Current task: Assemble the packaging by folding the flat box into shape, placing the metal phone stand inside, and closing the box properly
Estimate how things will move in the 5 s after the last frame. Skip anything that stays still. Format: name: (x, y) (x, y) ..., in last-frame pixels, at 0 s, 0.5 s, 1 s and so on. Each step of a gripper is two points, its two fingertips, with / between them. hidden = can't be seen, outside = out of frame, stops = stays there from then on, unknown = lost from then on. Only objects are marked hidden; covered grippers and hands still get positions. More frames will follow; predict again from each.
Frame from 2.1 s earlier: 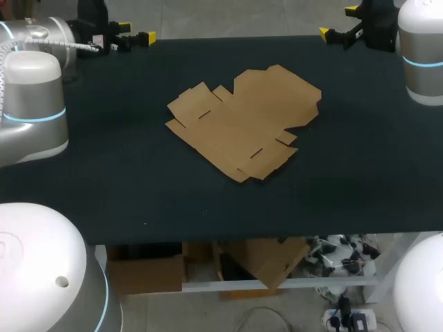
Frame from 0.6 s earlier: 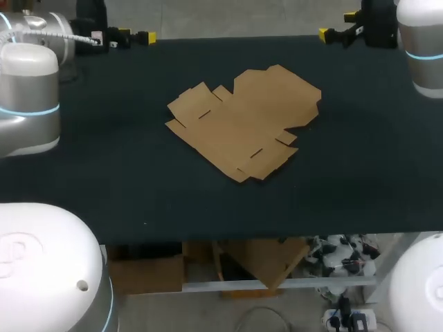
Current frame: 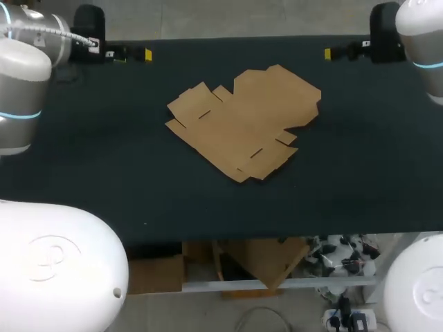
left gripper: (151, 56)/(126, 59) (148, 64)/(120, 69) (146, 71)/(119, 76) (144, 77)/(117, 83) (143, 83)/(115, 91) (138, 91)/(109, 100) (137, 95)/(108, 104) (138, 98)/(110, 107) (138, 102)/(110, 112) stops
right gripper: (325, 54)/(352, 55) (334, 62)/(361, 64) (329, 72)/(355, 79) (323, 82)/(350, 93) (318, 92)/(345, 108) (310, 104)/(335, 124) (308, 105)/(334, 125) (299, 114)/(323, 139) (286, 134)/(309, 160) (284, 142)/(301, 164) (283, 150)/(293, 168)

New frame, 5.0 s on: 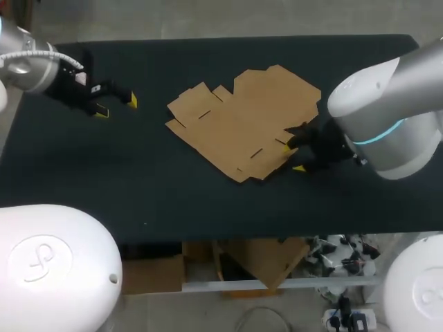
flat brown cardboard box: (246, 122) (245, 122) (243, 124) (237, 131) (232, 138) (229, 144) stops
right gripper: (283, 150)/(293, 168) (280, 153)/(287, 163) (279, 156)/(282, 160) (282, 158)/(287, 161) (286, 158)/(291, 162) (286, 158)/(293, 165) (288, 149)/(305, 168) (289, 151)/(310, 174) (286, 156)/(306, 177) (285, 158)/(301, 176) (284, 160)/(296, 174)

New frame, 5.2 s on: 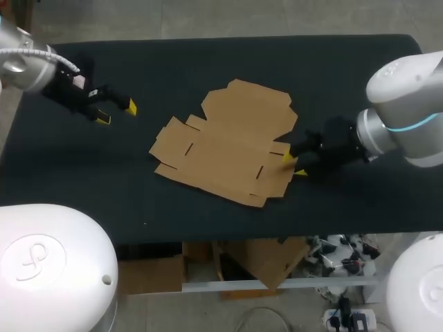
flat brown cardboard box: (229, 144) (232, 143) (235, 142) (238, 140) (237, 143) stops
left gripper: (136, 112)/(109, 121) (135, 116)/(109, 124) (135, 119)/(108, 128) (136, 120)/(108, 130) (138, 121)/(109, 131) (140, 121)/(112, 131) (141, 121)/(113, 130) (140, 120)/(112, 129) (139, 120)/(111, 128) (137, 120)/(109, 130) (135, 120)/(108, 130)
right gripper: (283, 161)/(294, 174) (288, 161)/(295, 168) (293, 159)/(297, 162) (298, 152)/(302, 155) (297, 146)/(306, 155) (298, 147)/(315, 164) (299, 152)/(320, 174) (297, 159)/(314, 176) (295, 163)/(305, 172) (293, 170)/(297, 173) (292, 170)/(296, 172)

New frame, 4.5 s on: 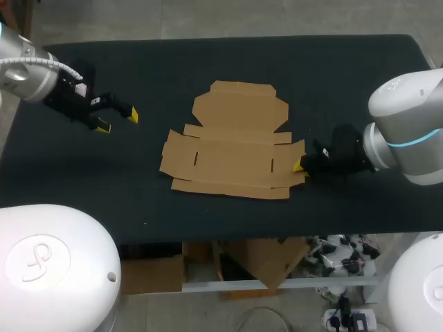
flat brown cardboard box: (237, 144) (235, 143) (236, 150) (237, 151) stops
left gripper: (137, 120)/(109, 130) (135, 120)/(108, 130) (137, 120)/(109, 130) (139, 120)/(111, 131) (140, 120)/(112, 130) (141, 120)/(112, 130) (143, 117)/(113, 126) (144, 116)/(113, 124) (144, 120)/(119, 127) (137, 125)/(130, 128) (135, 127)/(133, 129)
right gripper: (293, 170)/(297, 173) (292, 170)/(296, 172) (298, 169)/(302, 172) (299, 172)/(302, 174) (299, 172)/(306, 176) (298, 171)/(309, 178) (309, 157)/(325, 168) (324, 135)/(344, 149) (335, 122)/(347, 130) (336, 121)/(339, 124) (332, 121)/(334, 123)

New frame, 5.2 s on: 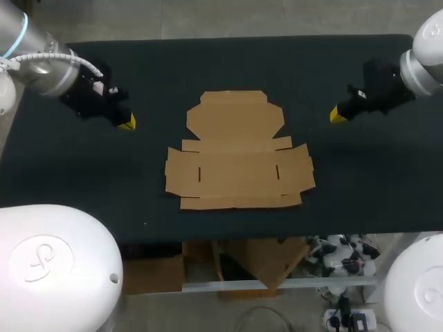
left gripper: (135, 127)/(133, 129) (135, 127)/(133, 129) (136, 126)/(134, 129) (143, 125)/(141, 128) (153, 130)/(151, 133) (157, 135)/(155, 138) (160, 136)/(158, 139) (163, 136)/(161, 139) (165, 135)/(163, 138) (170, 138)/(168, 140) (173, 141)/(171, 144)
right gripper: (330, 120)/(332, 122) (330, 120)/(332, 122) (329, 119)/(331, 122) (323, 118)/(325, 121) (312, 127)/(314, 129) (305, 132)/(307, 135) (302, 133)/(304, 136) (301, 134)/(303, 137) (297, 136)/(299, 139) (291, 137)/(293, 140) (289, 138)/(291, 141)

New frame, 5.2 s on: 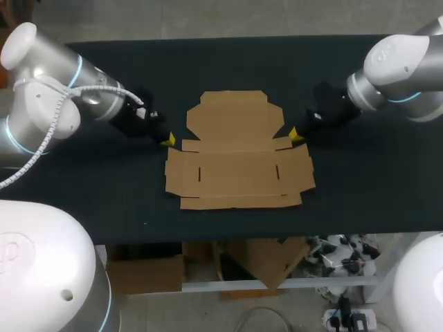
left gripper: (174, 142)/(172, 145) (177, 145)/(175, 148) (179, 146)/(176, 149) (180, 146)/(178, 149) (181, 147)/(178, 149) (181, 147)/(179, 149) (182, 145)/(180, 148) (187, 145)/(185, 147) (190, 145)/(188, 147) (193, 145)/(191, 147) (196, 145)/(194, 147)
right gripper: (289, 138)/(291, 141) (287, 138)/(289, 141) (288, 140)/(290, 143) (290, 142)/(292, 145) (288, 142)/(290, 145) (287, 142)/(289, 145) (286, 142)/(288, 145) (285, 142)/(287, 145) (282, 142)/(284, 145) (279, 142)/(282, 144) (277, 141)/(279, 144)

